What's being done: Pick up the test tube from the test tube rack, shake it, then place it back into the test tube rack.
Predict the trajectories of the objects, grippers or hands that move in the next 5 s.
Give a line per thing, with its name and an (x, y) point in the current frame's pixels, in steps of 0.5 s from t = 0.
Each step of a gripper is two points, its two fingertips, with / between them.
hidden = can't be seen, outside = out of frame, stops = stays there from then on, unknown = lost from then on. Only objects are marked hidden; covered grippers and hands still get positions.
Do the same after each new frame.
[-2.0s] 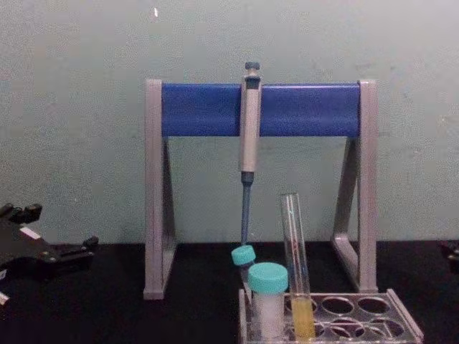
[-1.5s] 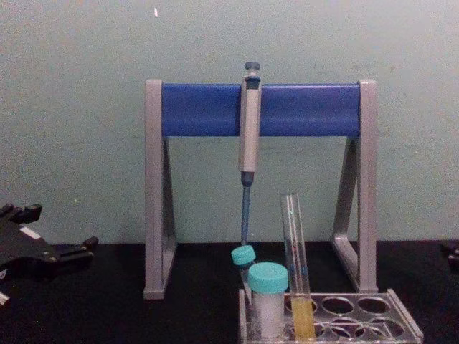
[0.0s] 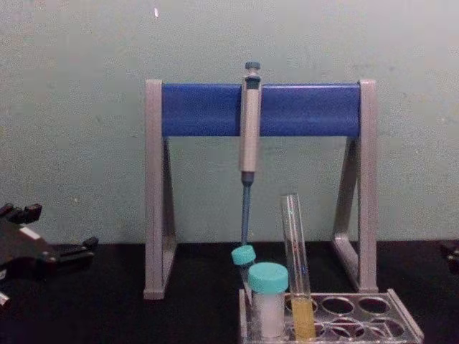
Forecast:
glass test tube with yellow liquid: (299, 284) (299, 284) (299, 284) (299, 284) (299, 284) (299, 284) (299, 284) (299, 284) (300, 283) (300, 282) (301, 269)
robot's right gripper: (445, 246)/outside (426, 255)/outside (366, 265)/(409, 236) (304, 262)/(343, 235) (273, 250)/(312, 227) (265, 256)/(305, 232) (264, 257)/(304, 233) (269, 253)/(298, 235) (281, 247)/(292, 240) (282, 246)/(291, 240) (285, 230)/(295, 224)

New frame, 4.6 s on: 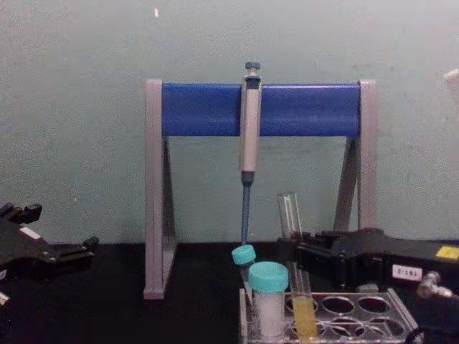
glass test tube with yellow liquid: (300, 282) (303, 268) (311, 245) (317, 196) (328, 164) (352, 174) (349, 186) (323, 162) (343, 163) (358, 172) (341, 179)
robot's right gripper: (282, 246)/(291, 240) (289, 230)/(298, 224) (300, 214)/(310, 208) (307, 141)/(317, 136) (317, 124)/(328, 120) (350, 132)/(360, 128) (339, 146)/(348, 141) (315, 121)/(325, 117) (328, 121)/(339, 118) (357, 131)/(368, 127) (326, 136)/(336, 132)

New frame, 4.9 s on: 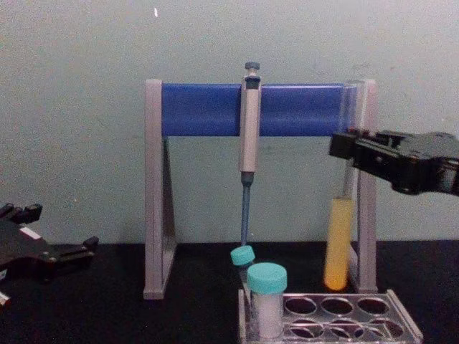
glass test tube with yellow liquid: (344, 186) (327, 155) (342, 155) (342, 156) (369, 158) (347, 172) (336, 177) (341, 169) (344, 166) (344, 166) (341, 174)
robot's right gripper: (335, 140)/(344, 135) (320, 114)/(331, 111) (335, 115)/(346, 112) (336, 116)/(346, 113) (363, 118)/(373, 114) (357, 142)/(367, 138) (324, 125)/(334, 122) (336, 125)/(346, 122) (337, 126)/(347, 123) (337, 125)/(347, 122) (333, 128)/(343, 124)

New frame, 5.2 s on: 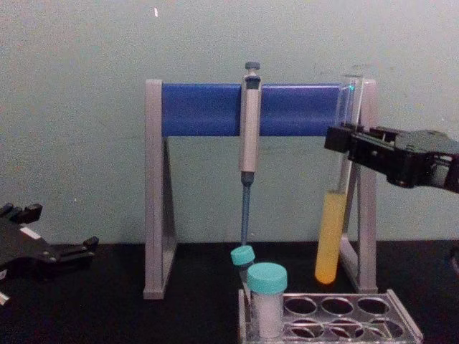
glass test tube with yellow liquid: (339, 179) (327, 206) (318, 224) (315, 239) (311, 261) (308, 277) (307, 284) (305, 286) stops
robot's right gripper: (331, 134)/(340, 131) (318, 159)/(327, 154) (309, 179)/(317, 174) (305, 195)/(313, 190) (300, 219)/(309, 214) (296, 240)/(305, 234) (295, 248)/(304, 242) (296, 248)/(305, 242) (288, 250)/(308, 238) (279, 257)/(316, 233) (280, 248)/(318, 224)

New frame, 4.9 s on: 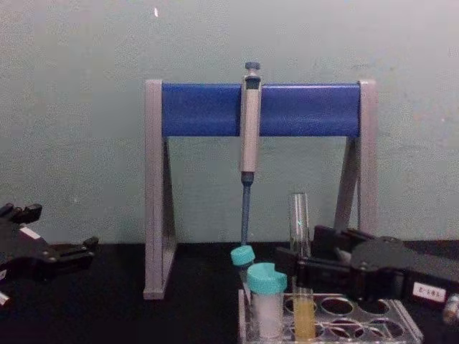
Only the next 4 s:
robot's right gripper: (279, 258)/(317, 233) (313, 142)/(355, 125) (405, 145)/outside (416, 242)/outside (409, 288)/outside stops

